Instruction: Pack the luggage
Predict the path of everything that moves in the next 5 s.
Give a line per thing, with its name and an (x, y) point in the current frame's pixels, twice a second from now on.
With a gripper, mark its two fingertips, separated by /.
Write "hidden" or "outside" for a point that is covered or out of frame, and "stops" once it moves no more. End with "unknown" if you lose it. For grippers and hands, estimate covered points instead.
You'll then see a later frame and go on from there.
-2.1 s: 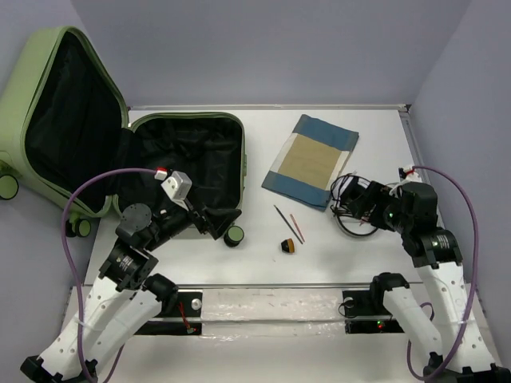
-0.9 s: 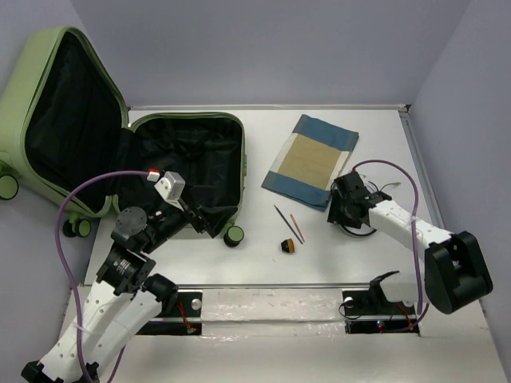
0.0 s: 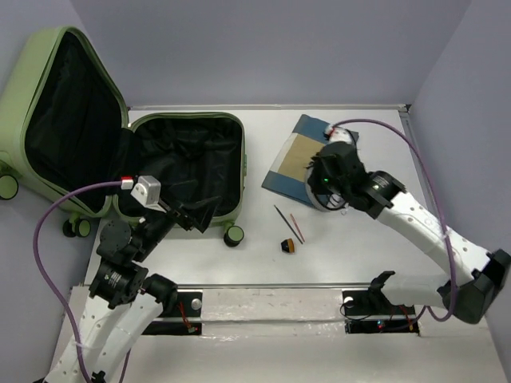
black and white headphones: (329, 185) (210, 163) (172, 168) (162, 173) stops
robot's left gripper: (198, 179)/(221, 194) (168, 179)/(195, 183) (157, 180)/(184, 182) (161, 180)/(188, 181) (172, 177)/(198, 181) (203, 178)/(226, 184) (254, 175)/(277, 180) (270, 164)/(293, 168) (259, 169)/(281, 173) (268, 171)/(280, 173) (279, 172)/(279, 172)
robot's right gripper: (309, 179)/(309, 179) (179, 165)/(179, 165) (158, 168)/(171, 159) (204, 181)/(227, 169) (311, 171)/(330, 174) (329, 171)/(349, 178) (340, 162)/(356, 171) (342, 147)/(356, 156) (344, 145)/(355, 152) (341, 144)/(347, 149) (343, 148)/(343, 148)

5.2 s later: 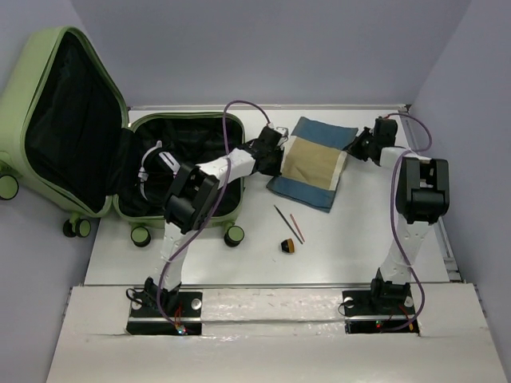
blue and tan folded cloth: (312, 164) (313, 149) (243, 132) (193, 150) (172, 169) stops
small black and orange brush: (288, 246) (288, 246) (288, 246) (288, 246) (288, 246) (288, 246) (288, 246) hidden hidden hidden (220, 191)
robot's left gripper: (280, 173)/(280, 173) (286, 149)/(286, 149) (196, 127)/(196, 127) (157, 162)/(157, 162) (136, 168)/(165, 156) (120, 165)/(150, 151) (152, 180)/(179, 171) (175, 170)/(202, 172) (203, 190)/(224, 205) (200, 191)/(221, 207) (177, 188)/(203, 193)
robot's right gripper: (344, 149)/(344, 149) (350, 124)/(350, 124) (281, 98)/(281, 98) (221, 135)/(225, 136) (226, 132)/(242, 132) (283, 185)/(290, 184) (278, 223)/(290, 220) (277, 244)/(294, 239) (282, 246)/(289, 244) (238, 194)/(247, 191) (247, 173)/(256, 171)

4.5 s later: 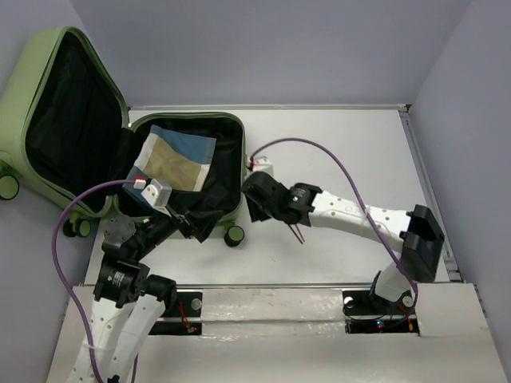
thin pink makeup brush: (297, 227) (297, 227) (297, 227) (297, 227) (298, 226) (298, 217) (242, 162) (222, 163) (223, 175) stops
thin dark pencil: (288, 224) (288, 224) (288, 224) (288, 224) (288, 224) (288, 224) (288, 224) (288, 224) (288, 224) (289, 224) (255, 184)
robot's left gripper: (203, 192)/(223, 209) (177, 188)/(203, 193) (179, 188)/(204, 194) stops
robot's right gripper: (253, 210)/(262, 207) (233, 171)/(247, 168) (297, 211)/(303, 210) (295, 220)/(299, 219) (296, 221)/(298, 221) (300, 216)/(300, 216) (258, 155)/(258, 155) (240, 168)/(247, 167) (285, 222)/(295, 220) (289, 224)/(289, 224) (280, 203)/(280, 203)

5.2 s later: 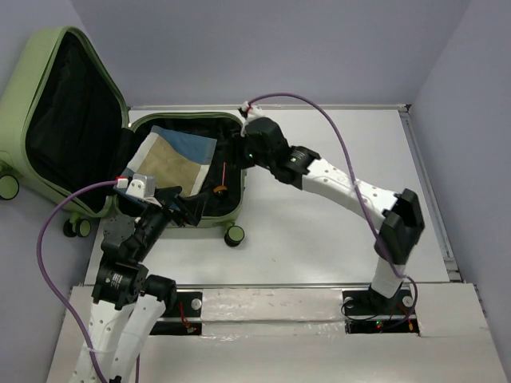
thin dark pencil: (224, 148) (209, 167) stops
thin black makeup brush: hidden hidden hidden hidden hidden hidden hidden (247, 211) (262, 217) (273, 221) (282, 226)
robot's right gripper: (224, 158)/(232, 156) (253, 173)/(257, 173) (255, 187)/(262, 187) (245, 192)/(252, 192) (242, 188)/(250, 189) (242, 185)/(249, 185) (244, 189)/(252, 188) (249, 195)/(254, 194) (260, 203)/(265, 202) (270, 212)/(270, 212) (280, 213)/(280, 213)

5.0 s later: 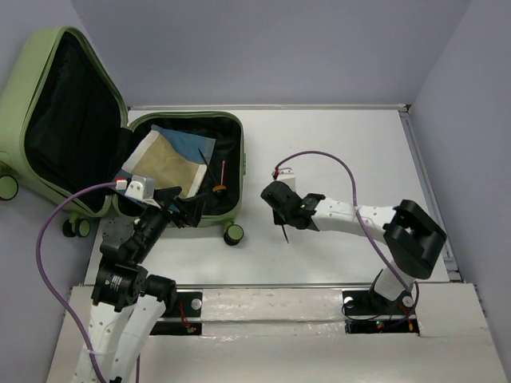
green hard-shell suitcase: (123, 140) (123, 140) (123, 140) (123, 140) (123, 140) (124, 138) (138, 139) (155, 140) (168, 144) (179, 149) (186, 158)
blue and tan folded cloth: (168, 167) (168, 167) (169, 169) (169, 169) (169, 169) (169, 169) (171, 169) (173, 168) (178, 168) (180, 168) hidden
small black and orange brush: (220, 191) (220, 191) (220, 191) (220, 191) (220, 191) (220, 191) (221, 190) (225, 188) (229, 185) (231, 184) hidden
thin pink makeup brush: (223, 174) (223, 174) (223, 174) (223, 174) (223, 174) (223, 174) (224, 173) (227, 171) (229, 168) (231, 167) hidden
thin black makeup brush: (282, 226) hidden (196, 180) (196, 180) (196, 180) (196, 180) (197, 180) (200, 179) (205, 177) (208, 176) hidden
robot's left gripper: (181, 186)/(206, 192) (171, 186)/(198, 187) (122, 184)/(154, 171) (73, 205)/(104, 183) (60, 211)/(83, 193) (65, 191)/(65, 190) (95, 180)/(97, 179) (117, 187)/(120, 186) (138, 188)/(141, 188) (195, 195)/(195, 195) (222, 197)/(236, 218)
robot's right gripper: (280, 213)/(280, 213) (201, 143)/(213, 142) (262, 182)/(277, 178) (287, 204)/(302, 198) (284, 205)/(299, 200) (282, 209)/(297, 203) (278, 209)/(293, 204) (266, 200)/(281, 199) (254, 185)/(267, 186) (250, 188)/(254, 188) (255, 183)/(261, 183)

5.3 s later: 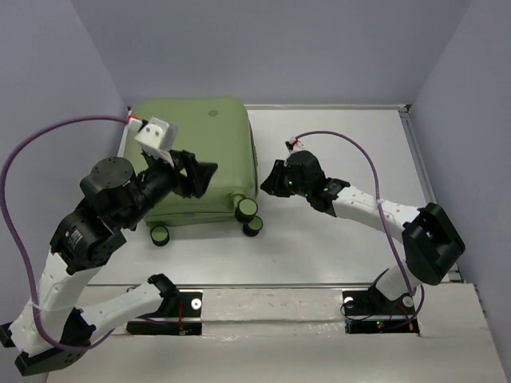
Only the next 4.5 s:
green hard-shell suitcase: (192, 164) (190, 164) (190, 164) (193, 164) (210, 168) (224, 172) stops
robot's left gripper: (198, 155)/(219, 164) (132, 130)/(132, 130) (99, 147)/(99, 147) (117, 163)/(117, 163) (148, 185)/(148, 185) (152, 182)/(156, 178) (112, 140)/(128, 124) (133, 92)/(149, 80) (168, 104)/(180, 94) (174, 130)/(184, 121)
robot's right gripper: (262, 185)/(265, 185) (274, 181)/(274, 181) (280, 177)/(280, 177) (272, 164)/(272, 164) (273, 167)/(273, 167) (286, 149)/(290, 149) (302, 139)/(302, 139) (253, 255)/(253, 255) (262, 245)/(262, 245) (267, 208)/(267, 208)

